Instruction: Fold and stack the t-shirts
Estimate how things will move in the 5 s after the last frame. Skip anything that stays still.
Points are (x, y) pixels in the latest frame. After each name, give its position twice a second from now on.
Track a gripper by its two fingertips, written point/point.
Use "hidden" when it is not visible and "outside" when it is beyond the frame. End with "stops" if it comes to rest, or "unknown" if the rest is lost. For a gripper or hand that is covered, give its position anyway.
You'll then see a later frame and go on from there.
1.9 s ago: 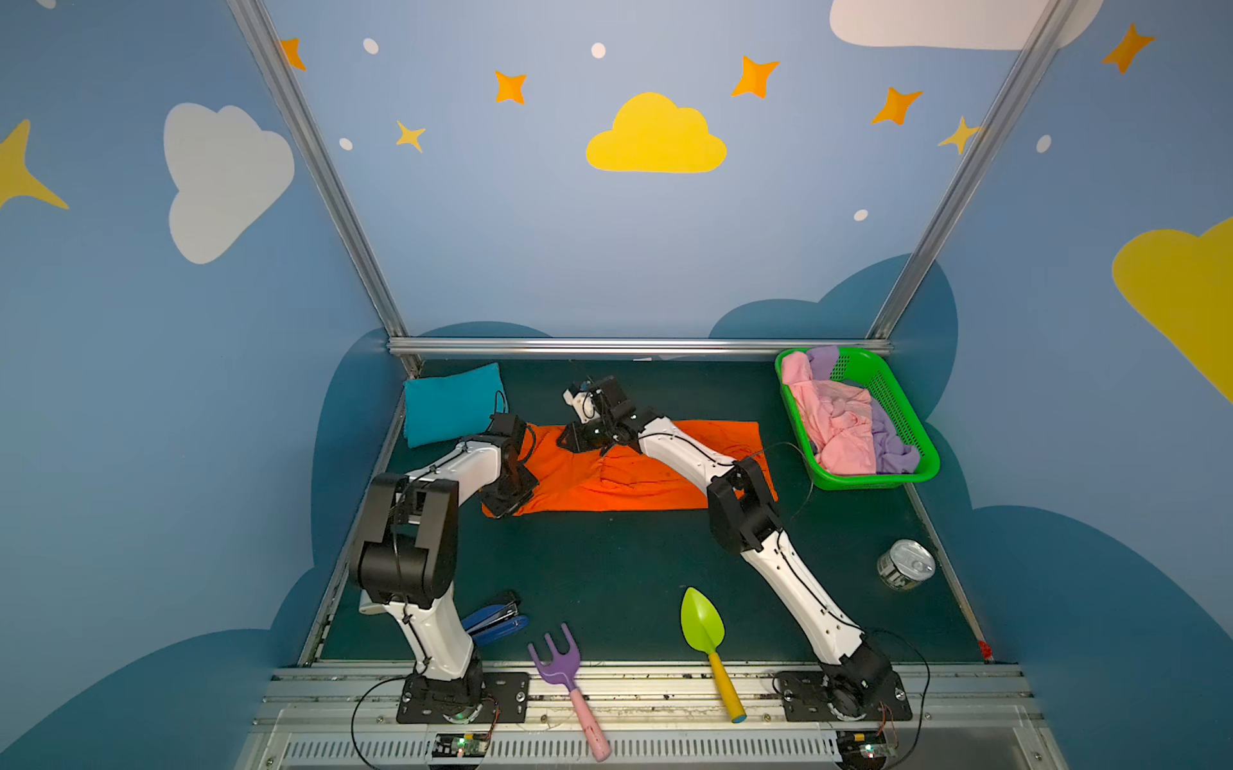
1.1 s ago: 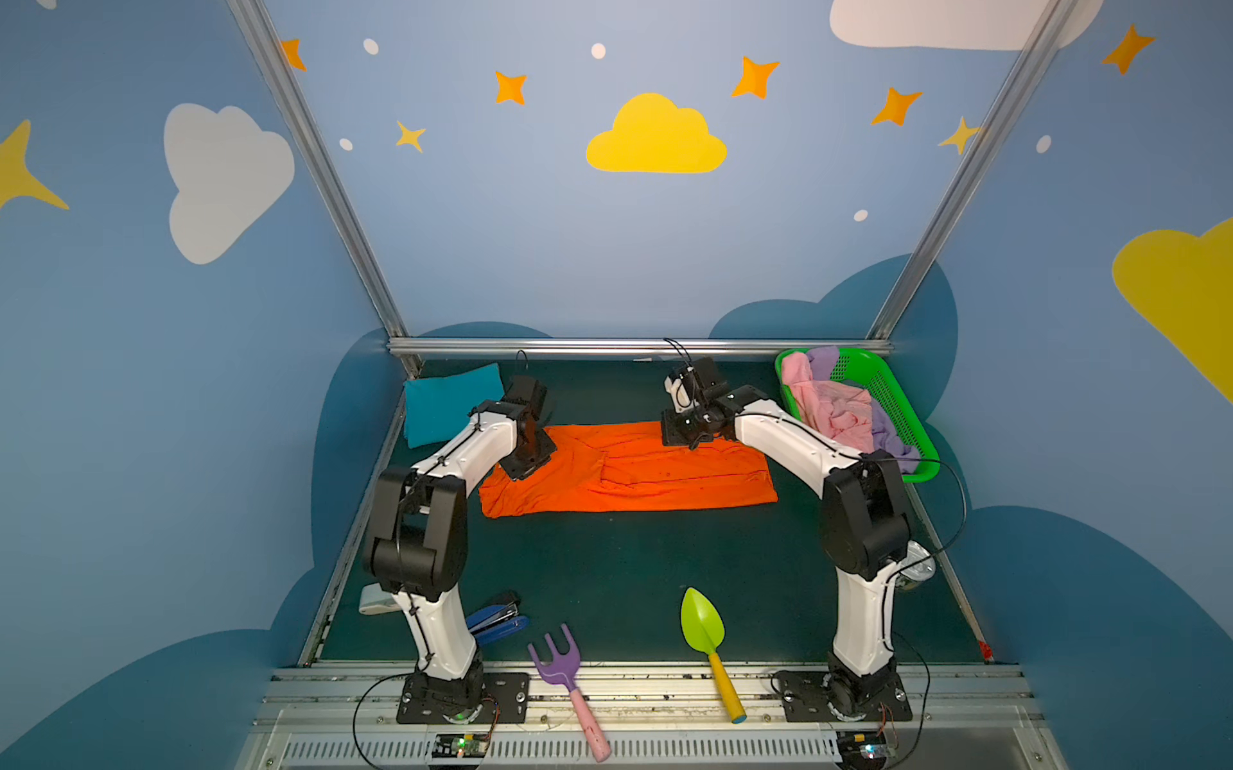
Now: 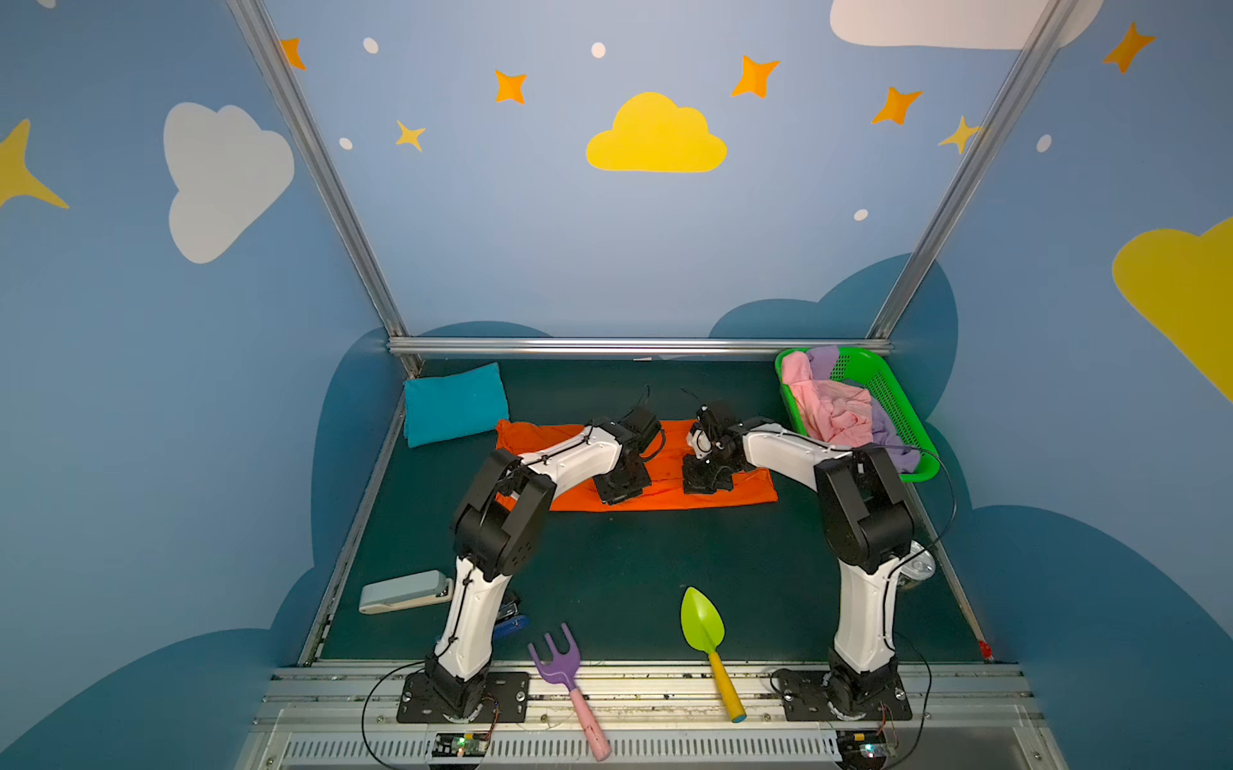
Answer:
orange t-shirt: (630, 468) (630, 468) (630, 468) (630, 468) (654, 470) (684, 480) (695, 483) (678, 484) (646, 491) (632, 495) (632, 494)
robot's left gripper: (623, 498)/(629, 495) (636, 488)/(642, 485) (627, 453)/(635, 450) (580, 480)/(587, 477) (609, 442)/(615, 438) (675, 427)/(684, 422) (629, 409)/(642, 402) (631, 422)/(639, 417) (595, 400)/(602, 394) (602, 389)/(614, 381) (576, 470)/(587, 465)
robot's right gripper: (686, 490)/(686, 490) (683, 454)/(683, 454) (716, 470)/(716, 470) (728, 493)/(728, 493) (696, 534)/(696, 534) (637, 558)/(637, 558) (673, 528)/(673, 528) (687, 561)/(687, 561) (604, 586)/(604, 586) (611, 586)/(611, 586) (698, 576)/(711, 574)

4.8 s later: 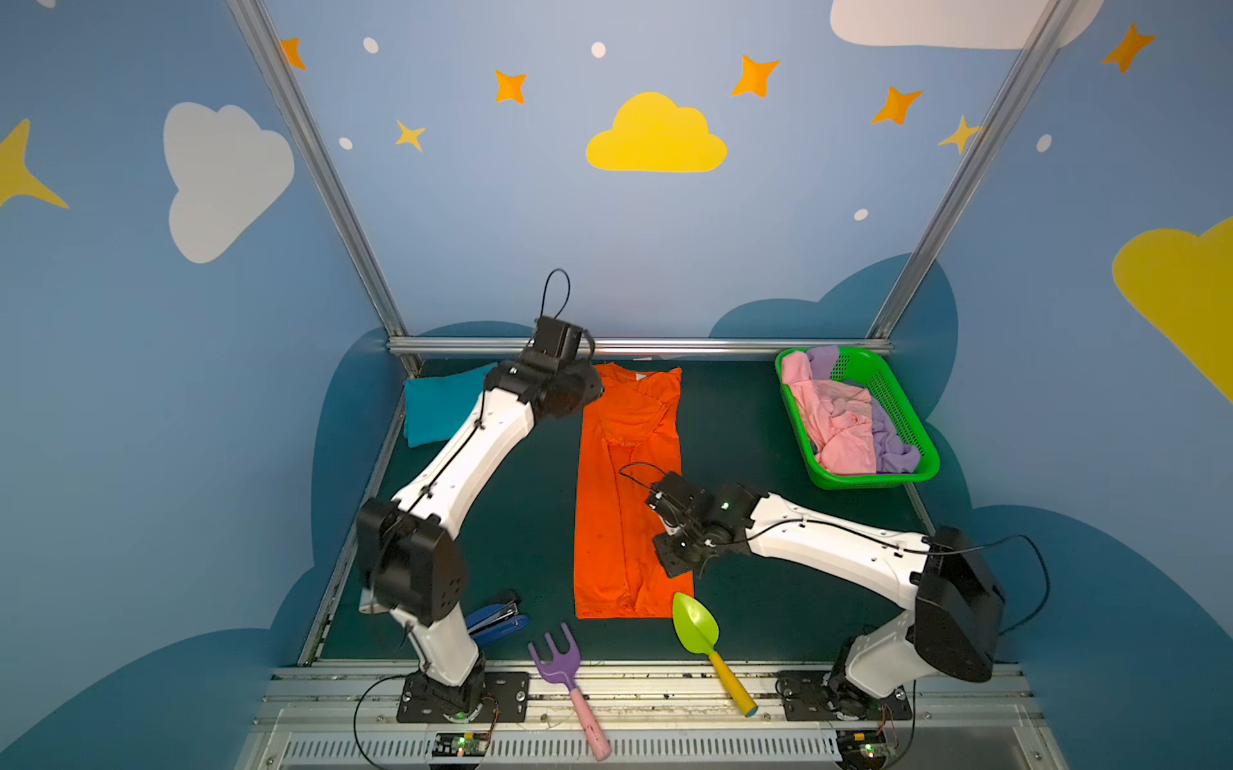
orange t-shirt: (632, 495) (632, 494) (632, 493) (636, 491) (636, 491) (635, 490) (633, 484) (633, 475) (633, 467) (631, 452) (631, 443)
robot's left gripper: (585, 395)/(597, 388) (562, 554)/(581, 545) (586, 543)/(591, 540) (585, 515)/(592, 512) (573, 567)/(594, 557) (579, 612)/(602, 601) (600, 597)/(600, 597) (599, 562)/(599, 562) (585, 545)/(586, 544) (592, 471)/(593, 471) (601, 453)/(601, 453)
robot's right gripper: (667, 563)/(670, 562) (685, 578)/(700, 579) (676, 568)/(676, 568) (678, 543)/(682, 544) (692, 558)/(711, 563) (688, 592)/(704, 594) (693, 589)/(693, 589) (684, 566)/(684, 566) (693, 559)/(693, 559) (671, 478)/(671, 478) (674, 454)/(674, 454)

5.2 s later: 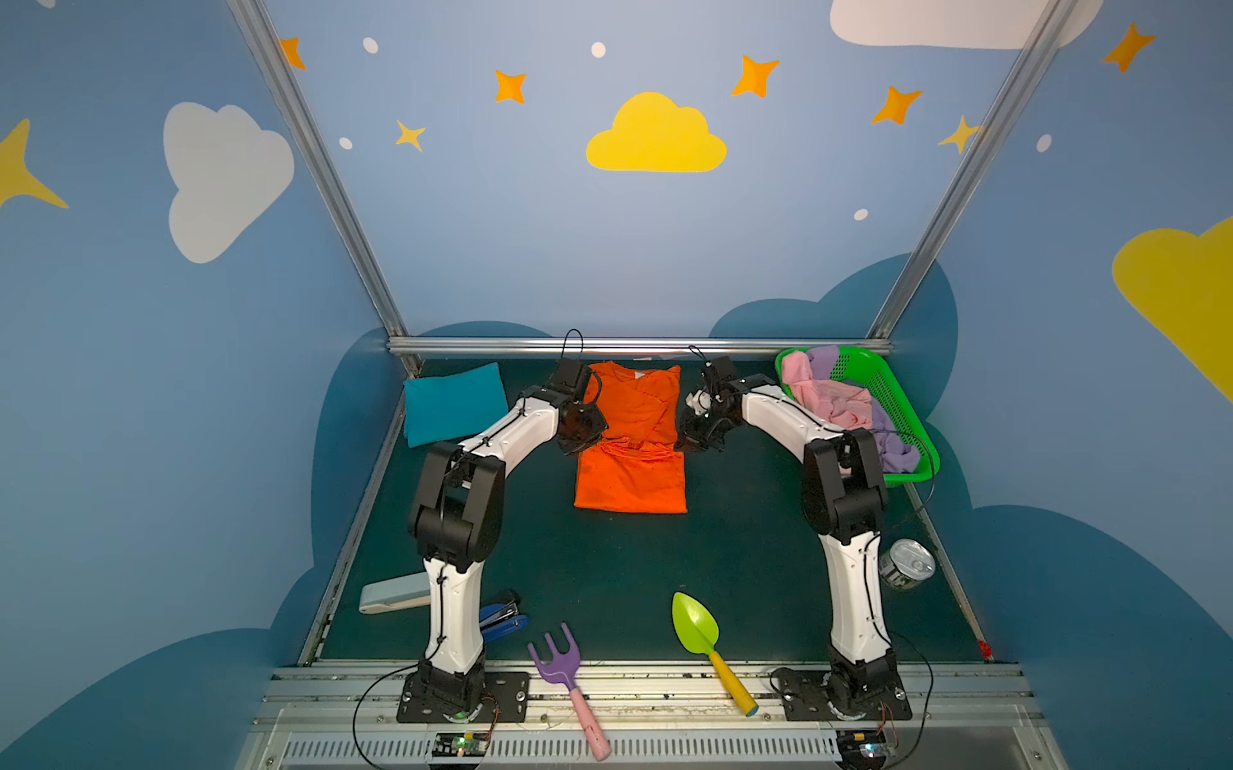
orange t-shirt: (632, 441) (632, 439) (632, 439) (632, 439) (632, 439) (632, 439) (632, 443) (635, 457) (640, 473) stops
robot's left gripper: (597, 440)/(600, 438) (577, 438)/(588, 430) (612, 463)/(618, 461) (613, 419)/(619, 415) (587, 448)/(598, 443) (570, 512)/(590, 501) (586, 499)/(586, 499) (585, 537)/(585, 537) (587, 511)/(587, 511) (599, 470)/(599, 470) (606, 436)/(606, 436)
robot's right gripper: (675, 448)/(675, 448) (675, 435)/(684, 439) (663, 451)/(663, 451) (652, 425)/(652, 425) (683, 438)/(688, 440) (674, 512)/(691, 516) (673, 508)/(673, 508) (687, 544)/(687, 544) (696, 527)/(696, 527) (691, 506)/(691, 506) (688, 466)/(688, 466)

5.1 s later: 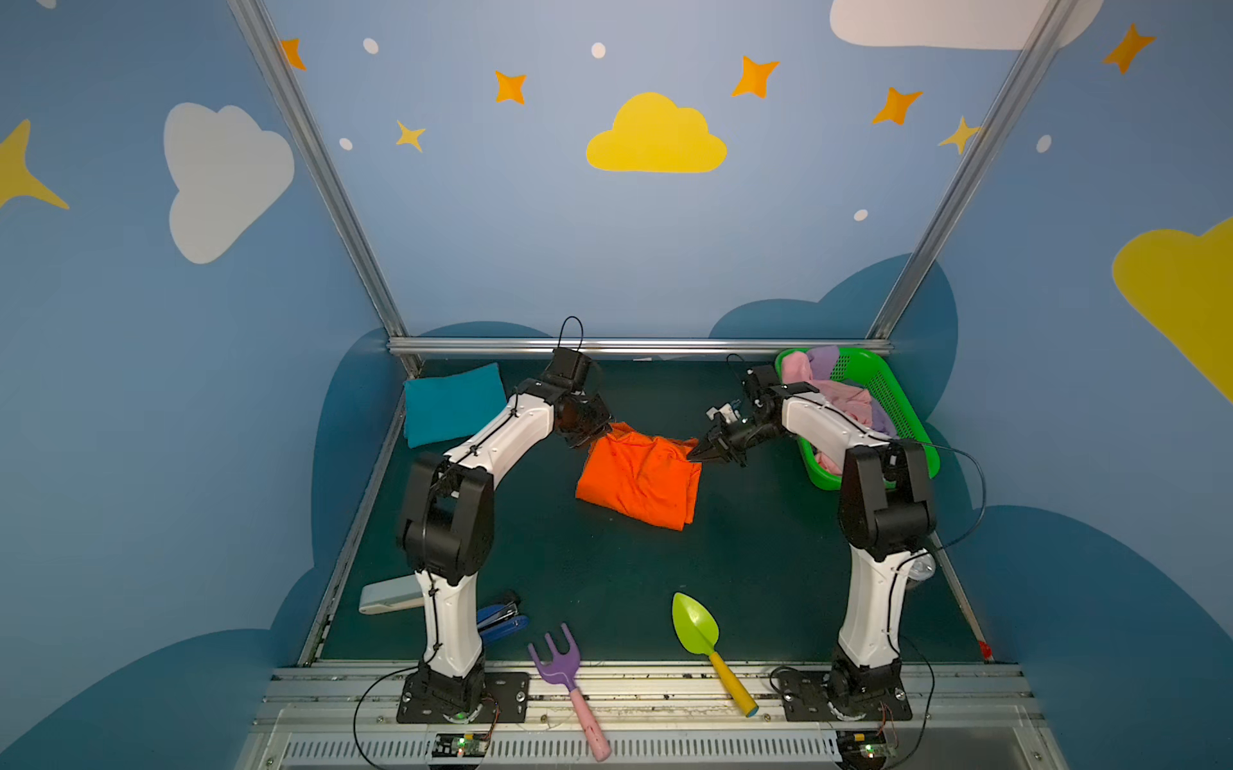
robot's left gripper: (610, 429)/(610, 429) (598, 411)/(606, 403) (583, 414)/(598, 401) (597, 415)/(611, 405) (607, 418)/(607, 418) (594, 408)/(594, 408) (581, 412)/(581, 412) (580, 402)/(589, 394) (585, 412)/(595, 405) (601, 420)/(609, 415) (601, 419)/(608, 414)
robot's right gripper: (688, 457)/(688, 457) (685, 432)/(691, 441) (700, 418)/(720, 436) (679, 431)/(696, 440) (682, 432)/(682, 432) (679, 416)/(679, 416) (670, 422)/(670, 422) (672, 409)/(684, 417) (675, 425)/(681, 427) (670, 446)/(680, 449) (674, 448)/(675, 448)

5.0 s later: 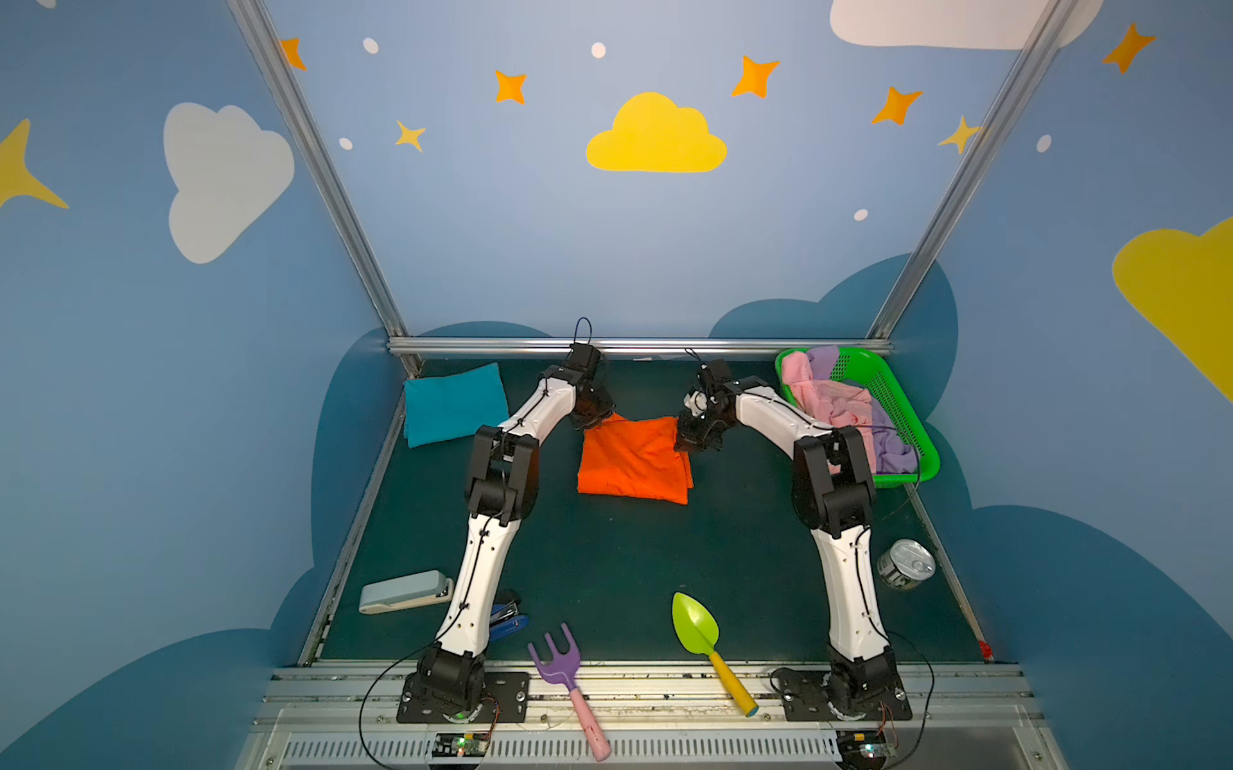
robot's left gripper: (601, 419)/(608, 415) (600, 419)/(606, 415) (598, 418)/(604, 414) (586, 402)/(600, 395) (592, 429)/(606, 422) (601, 407)/(601, 407) (576, 436)/(594, 426) (614, 409)/(620, 407) (593, 402)/(608, 396) (581, 448)/(595, 442) (590, 486)/(593, 485)
robot's right gripper: (674, 448)/(674, 448) (692, 446)/(692, 446) (691, 454)/(703, 459) (687, 466)/(698, 469) (676, 486)/(689, 488) (686, 504)/(686, 504) (693, 515)/(701, 516) (687, 499)/(698, 501) (672, 504)/(683, 505) stops

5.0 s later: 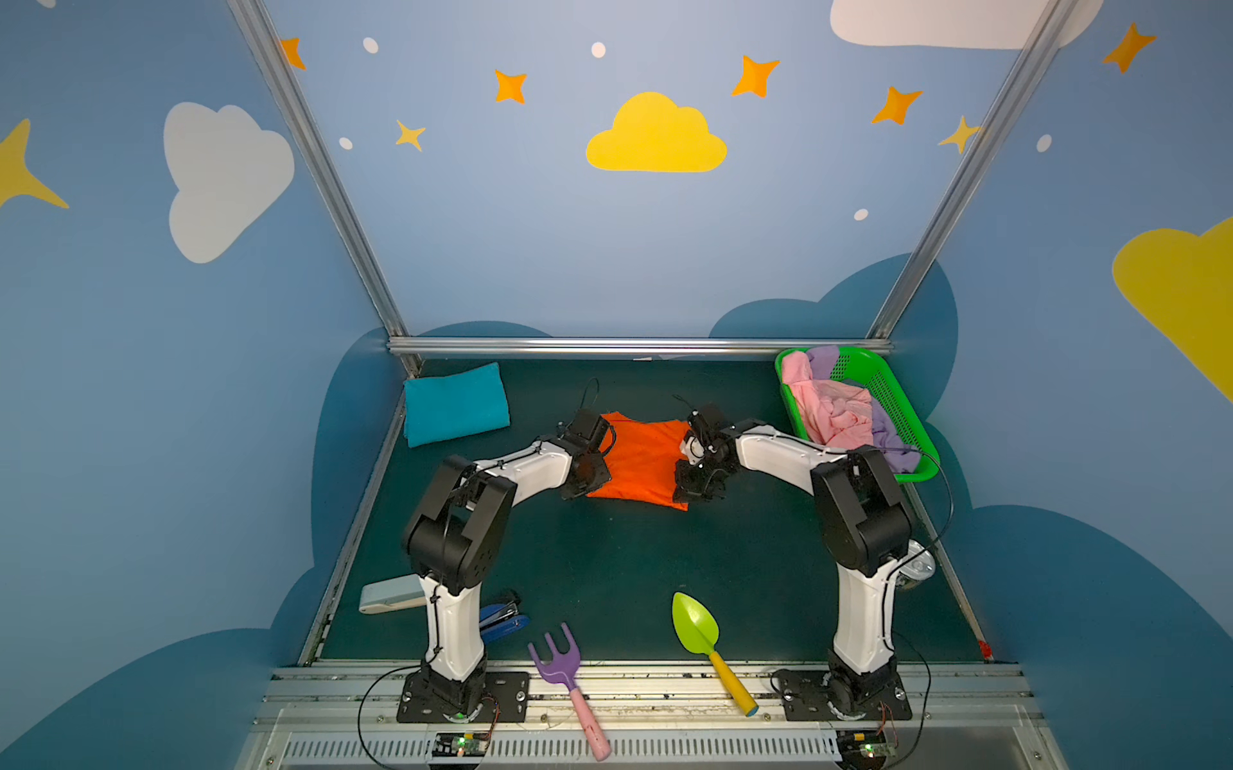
orange t-shirt: (638, 460) (667, 489) (669, 495) (657, 489) (645, 483) stops
robot's left gripper: (590, 486)/(593, 485) (635, 536)/(639, 536) (621, 486)/(639, 482) (613, 506)/(624, 504) (602, 435)/(618, 431) (658, 503)/(683, 504) (672, 512)/(696, 515) (683, 513)/(684, 513) stops
robot's right gripper: (674, 500)/(680, 501) (720, 498)/(727, 500) (728, 482)/(737, 484) (702, 508)/(711, 510) (682, 518)/(696, 521) (709, 520)/(718, 525) (704, 519)/(710, 524) (705, 517)/(712, 524) (694, 510)/(701, 517) (688, 517)/(688, 517) (682, 516)/(686, 521)

